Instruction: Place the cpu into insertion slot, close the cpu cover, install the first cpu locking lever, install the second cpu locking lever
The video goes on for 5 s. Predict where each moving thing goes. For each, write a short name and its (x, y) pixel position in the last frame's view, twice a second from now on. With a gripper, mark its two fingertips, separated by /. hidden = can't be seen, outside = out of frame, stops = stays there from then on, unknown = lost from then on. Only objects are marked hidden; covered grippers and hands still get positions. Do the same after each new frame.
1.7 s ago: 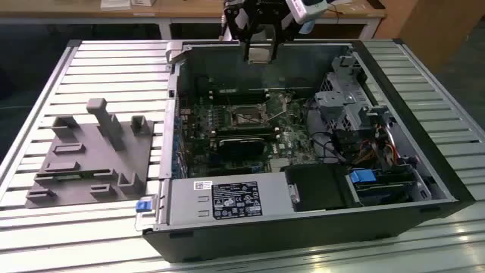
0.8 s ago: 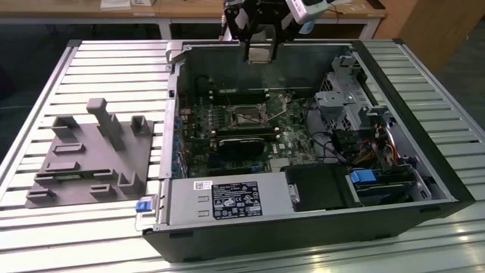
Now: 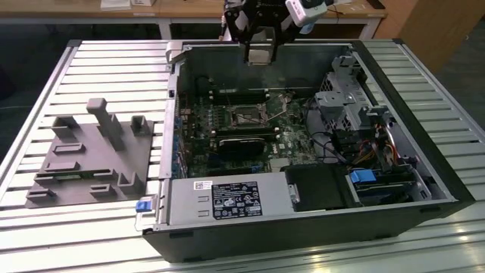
silver square CPU: (259, 57) (259, 60) (258, 64) (258, 67) (256, 71) (255, 73) (255, 77) (256, 79) (256, 81) stops
gripper: (271, 59)/(249, 58) (271, 62)/(248, 62) (270, 65)/(248, 65) (269, 68)/(247, 68) (268, 72)/(246, 72) (267, 76)/(245, 75) (267, 79)/(246, 78) (267, 82)/(246, 79) (267, 84)/(247, 80) stops

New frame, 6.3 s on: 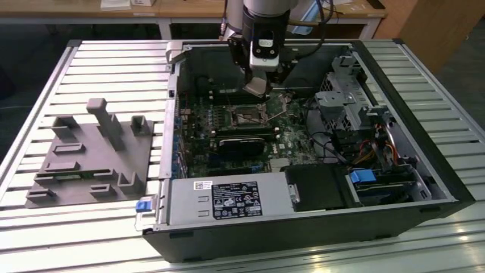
silver square CPU: (256, 87) (256, 88) (257, 89) (257, 90) (257, 91) (257, 92) (257, 94) (256, 95) (256, 97) stops
gripper: (268, 92)/(251, 83) (268, 93)/(252, 84) (268, 95)/(253, 84) (268, 97)/(254, 85) (268, 98)/(255, 86) (267, 100)/(256, 87) (267, 102)/(257, 89) (266, 104)/(258, 90) (265, 106)/(259, 92) (264, 107)/(259, 93) (262, 109)/(258, 95)

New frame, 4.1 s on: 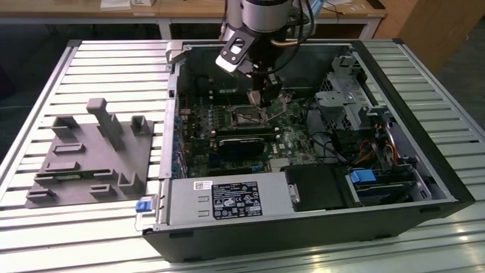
silver square CPU: (256, 97) (256, 99) (255, 100) (255, 102) (253, 106) (252, 108) (252, 110) stops
gripper: (265, 106)/(259, 92) (263, 108)/(259, 93) (261, 110)/(257, 96) (260, 112)/(257, 98) (259, 115)/(256, 101) (256, 117)/(253, 103) stops

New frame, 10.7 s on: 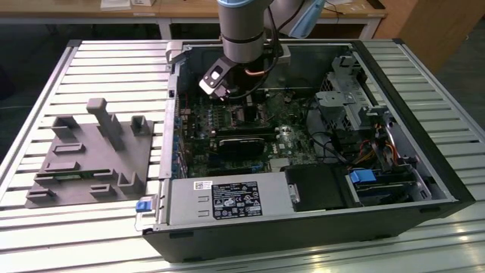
gripper: (250, 123)/(248, 107) (251, 120)/(248, 105) (251, 118)/(248, 102) (251, 115)/(249, 99) (251, 114)/(249, 99) (251, 114)/(249, 99) (251, 112)/(249, 102) (250, 109)/(250, 105) (250, 107)/(250, 107) stops

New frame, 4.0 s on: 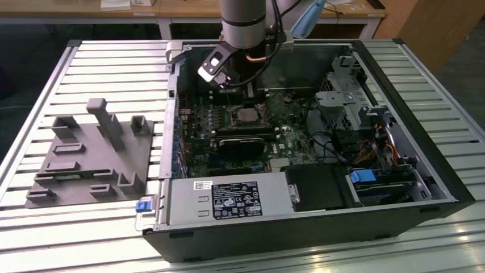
gripper: (250, 107)/(250, 107) (250, 107)/(250, 107) (250, 104)/(250, 104) (251, 100)/(251, 100) (251, 99)/(251, 99) (250, 99)/(250, 99) (248, 100)/(248, 100) (248, 100)/(248, 100) (248, 99)/(248, 99) stops

